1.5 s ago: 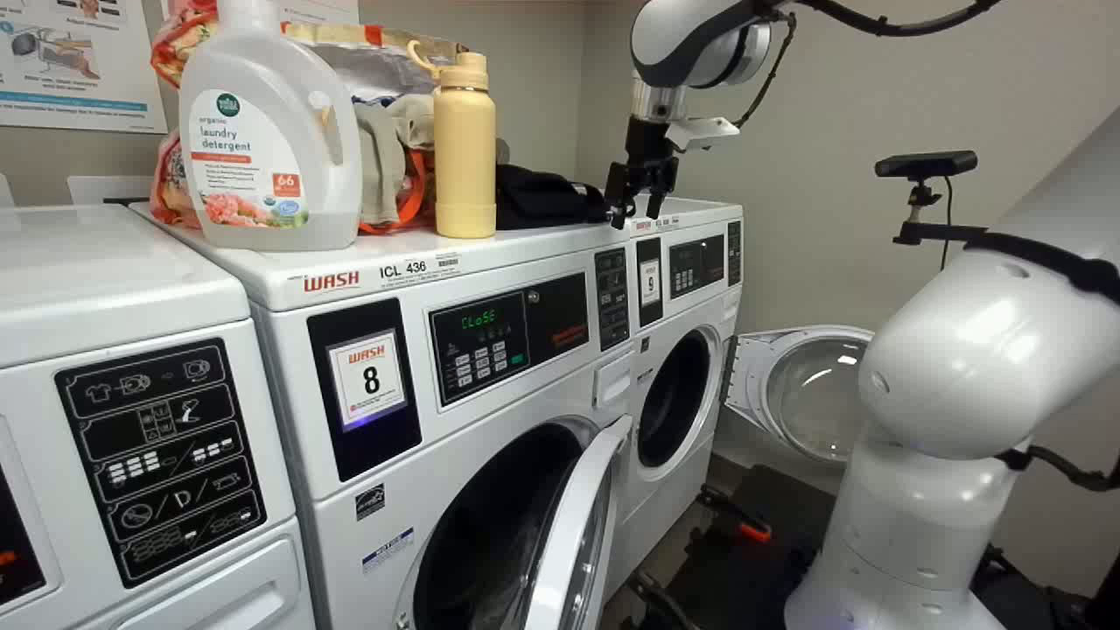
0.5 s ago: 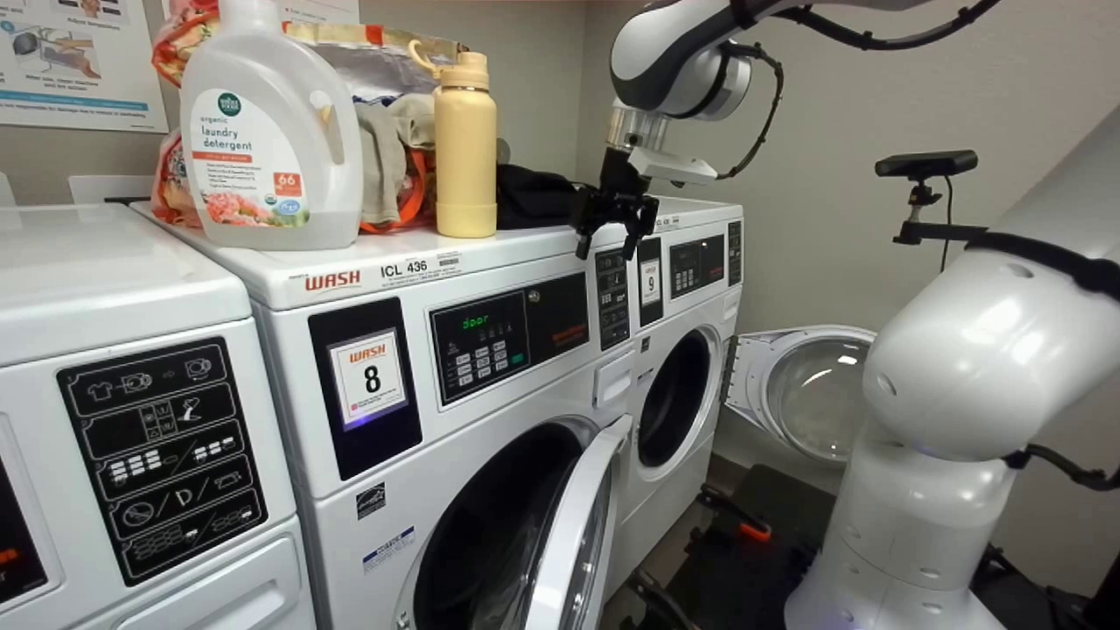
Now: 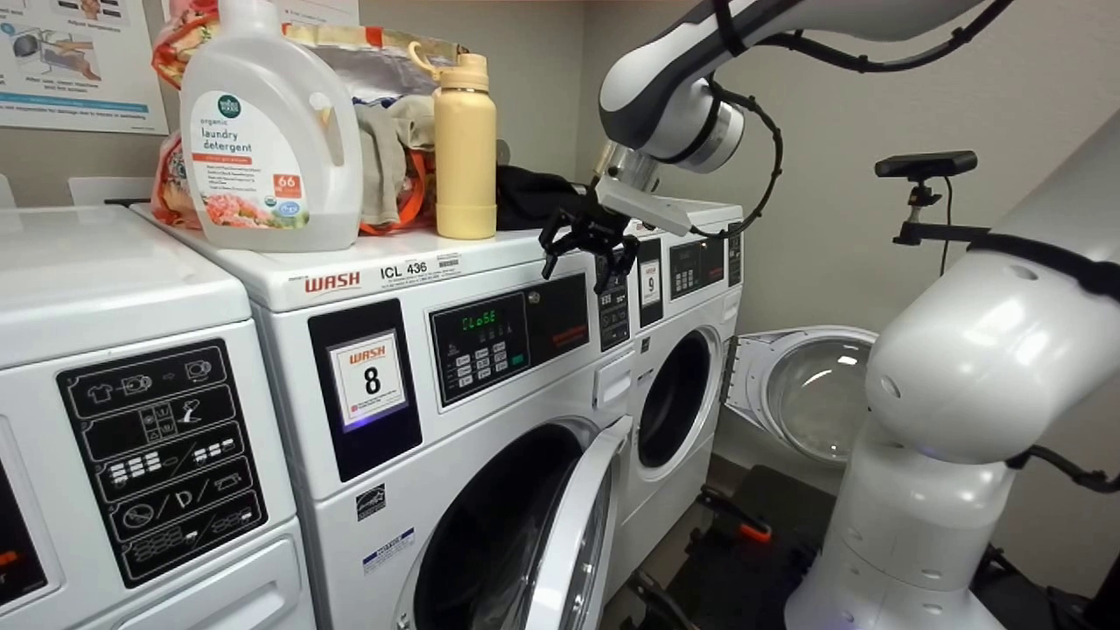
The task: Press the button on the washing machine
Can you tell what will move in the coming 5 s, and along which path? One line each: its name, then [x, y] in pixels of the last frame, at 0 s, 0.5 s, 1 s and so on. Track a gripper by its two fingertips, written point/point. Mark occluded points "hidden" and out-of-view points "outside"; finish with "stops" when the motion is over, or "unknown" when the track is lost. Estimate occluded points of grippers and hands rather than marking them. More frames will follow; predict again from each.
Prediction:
gripper: [596, 291]/[548, 277] [568, 325]/[518, 302] [554, 319]/[506, 287] [530, 334]/[484, 294] [512, 364]/[467, 319] [520, 379]/[480, 336] [527, 380]/[495, 344] [515, 368]/[507, 359] [522, 360]/[522, 359] [529, 354]/[529, 353] [519, 351]/[519, 350]

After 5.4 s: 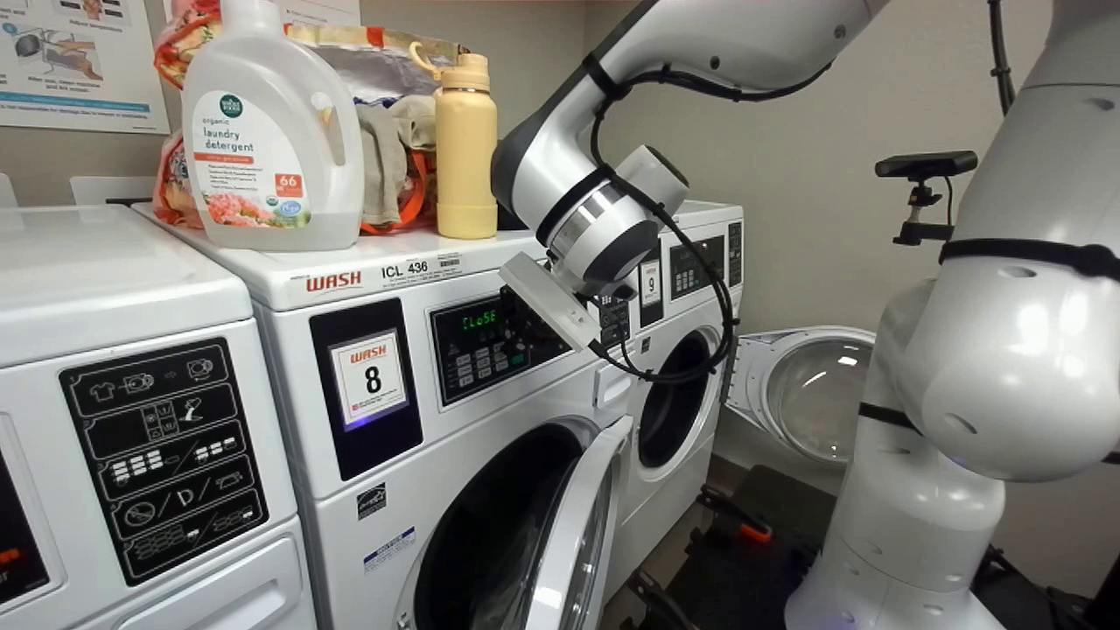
gripper: [510, 351]/[510, 351] [510, 352]/[510, 351] [511, 352]/[510, 351] [529, 370]/[529, 370] [539, 357]/[539, 357] [531, 333]/[531, 333] [527, 341]/[526, 341] [508, 362]/[508, 362] stops

